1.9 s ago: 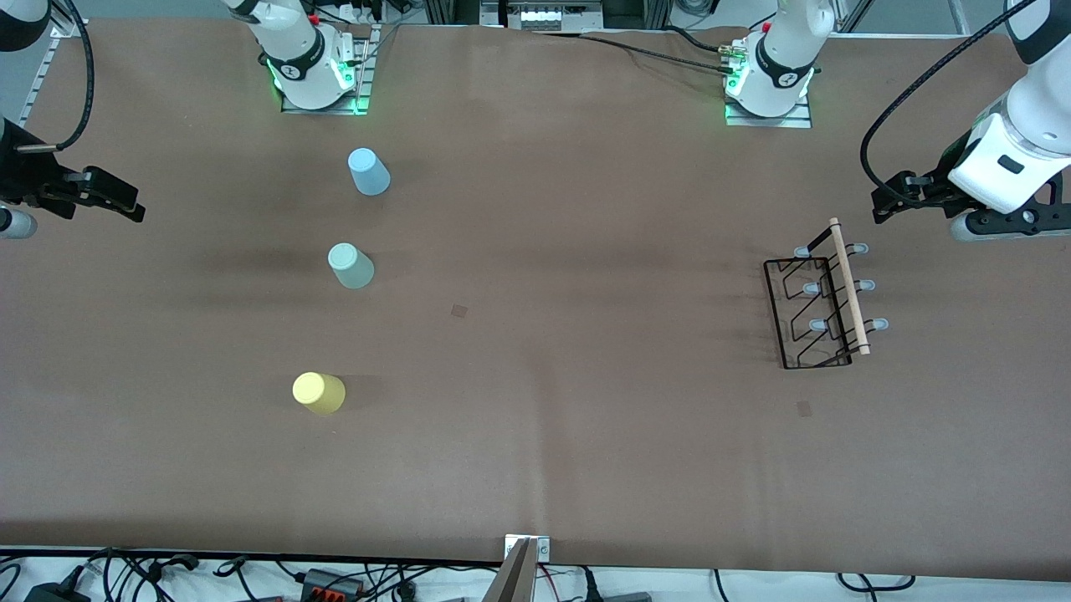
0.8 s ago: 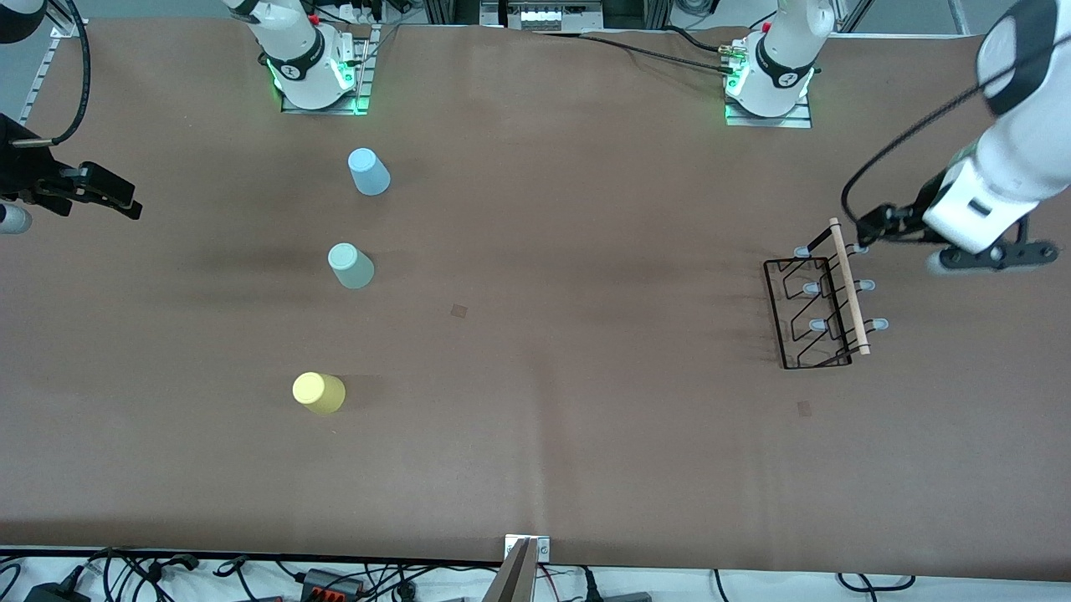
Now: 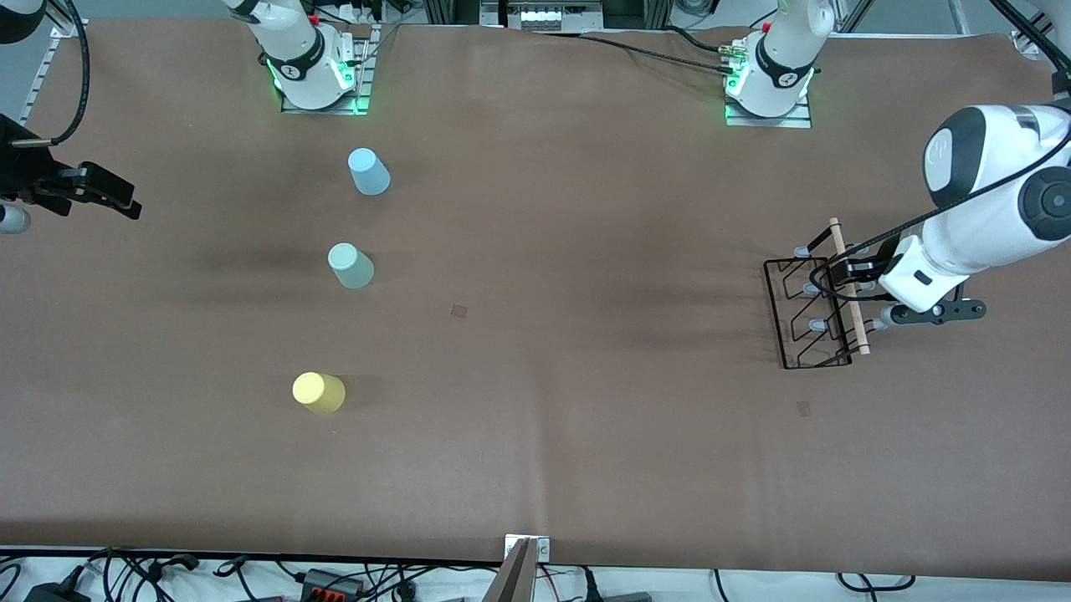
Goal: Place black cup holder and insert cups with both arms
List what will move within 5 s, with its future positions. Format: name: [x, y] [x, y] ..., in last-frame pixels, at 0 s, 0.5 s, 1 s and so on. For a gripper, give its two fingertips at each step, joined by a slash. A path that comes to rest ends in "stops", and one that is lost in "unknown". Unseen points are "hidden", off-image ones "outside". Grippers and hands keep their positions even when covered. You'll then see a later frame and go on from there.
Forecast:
black wire cup holder with wooden handle: [823, 301] [823, 301] [823, 301] [823, 301] [789, 297] [693, 280] [599, 266] [557, 265] [542, 263] stops
robot's left gripper: [836, 281]/[877, 278] [839, 284]/[873, 281] [838, 280]/[855, 279] [841, 281]/[849, 280] [813, 282]/[821, 282] [714, 255]/[722, 256] [602, 240]/[610, 241] [546, 236]/[554, 237] [534, 237]/[542, 237] [534, 259]/[568, 259] [648, 277]/[704, 275]
robot's right gripper: [72, 211]/[136, 214] [72, 211]/[136, 214] [72, 211]/[136, 214] [113, 227]/[171, 229] [207, 241]/[261, 236] [276, 257]/[324, 254] [312, 256]/[358, 256] [319, 258]/[363, 260] stops

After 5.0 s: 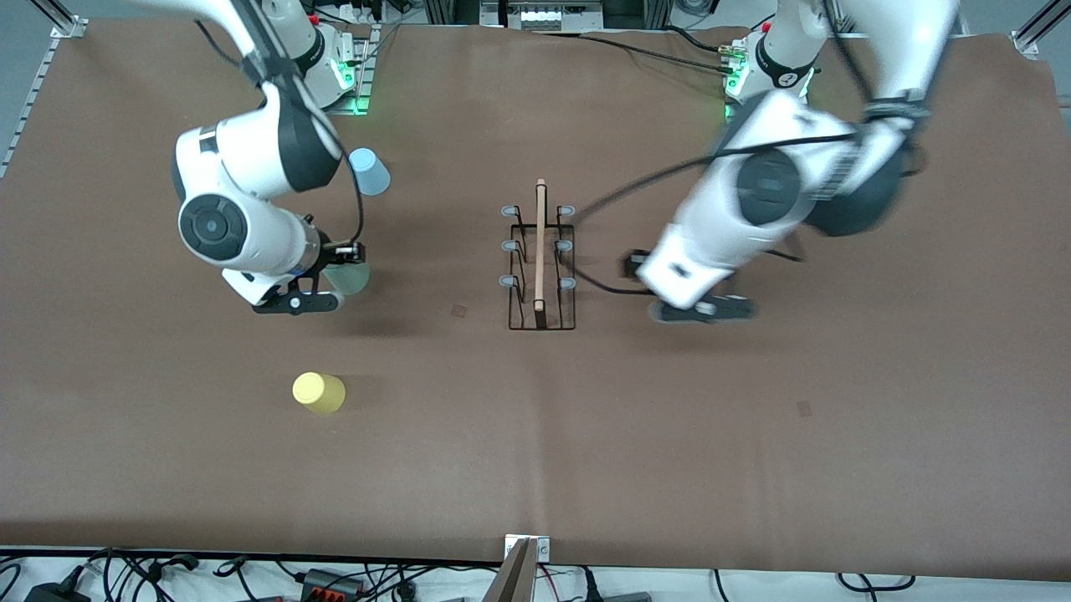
pale green cup: [345, 269] hidden hidden hidden hidden hidden [514, 217] stops
robot's left gripper: [637, 275]/[692, 273] [784, 277]/[843, 277] [868, 252]/[931, 244] [862, 232]/[924, 224] [862, 231]/[924, 223] [863, 229]/[925, 221] [862, 229]/[924, 221] [863, 229]/[925, 221] [858, 228]/[921, 220] [853, 225]/[916, 219] [850, 224]/[914, 218]
robot's right gripper: [321, 260]/[355, 258] [432, 207]/[467, 201] [472, 185]/[505, 178] [484, 192]/[517, 185] [487, 200]/[519, 194] [496, 209]/[527, 203] [454, 229]/[504, 229] [306, 313]/[352, 332] [274, 356]/[322, 369] [275, 385]/[322, 394] [286, 388]/[332, 395]

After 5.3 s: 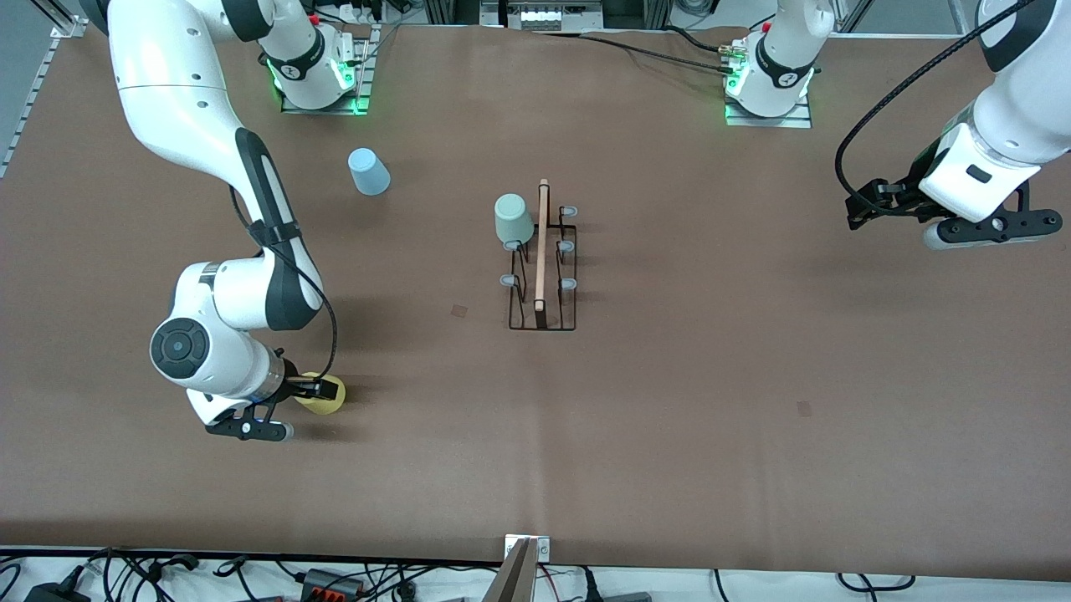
yellow cup: [318, 393] [318, 393] [321, 395] [376, 350] [433, 316] [491, 285] [512, 282] [514, 288] stops
robot's right gripper: [282, 389]/[328, 395] [290, 387]/[335, 392] [300, 390]/[331, 393] [345, 350]/[380, 348] [448, 280]/[485, 275] [481, 275]/[516, 270] [488, 282]/[522, 276] [490, 287]/[523, 282] [471, 292]/[523, 287] [313, 314]/[373, 318] [216, 319]/[277, 328]

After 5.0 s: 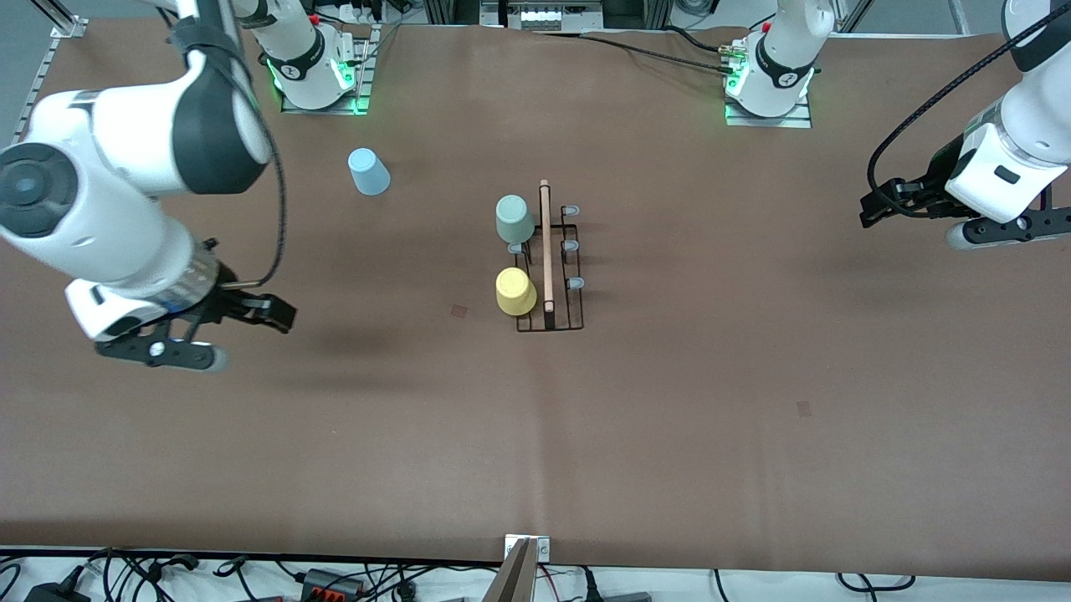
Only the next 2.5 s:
robot's right gripper: [220, 318]/[281, 327] [122, 312]/[182, 322] [56, 284]/[123, 290] [61, 259]/[127, 264] [79, 206]/[144, 209] [87, 204]/[151, 208]

